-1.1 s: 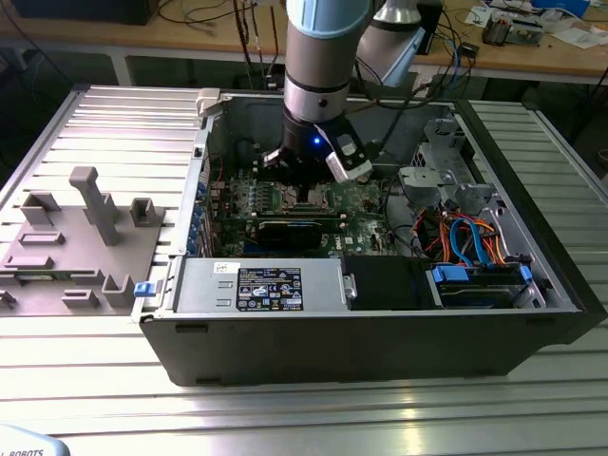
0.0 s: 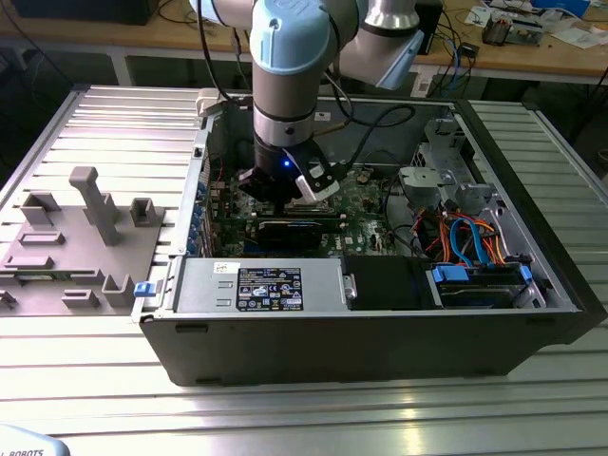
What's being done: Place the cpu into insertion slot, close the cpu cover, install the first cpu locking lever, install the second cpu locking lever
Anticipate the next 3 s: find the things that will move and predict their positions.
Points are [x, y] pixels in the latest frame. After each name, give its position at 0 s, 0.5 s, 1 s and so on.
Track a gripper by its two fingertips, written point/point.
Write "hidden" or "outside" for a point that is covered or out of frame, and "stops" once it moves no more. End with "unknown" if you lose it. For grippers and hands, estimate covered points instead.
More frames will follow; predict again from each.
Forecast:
gripper: [279, 211]/[279, 211] [279, 210]/[278, 210] [279, 209]/[279, 209] [285, 205]/[284, 205] [289, 197]/[288, 197] stops

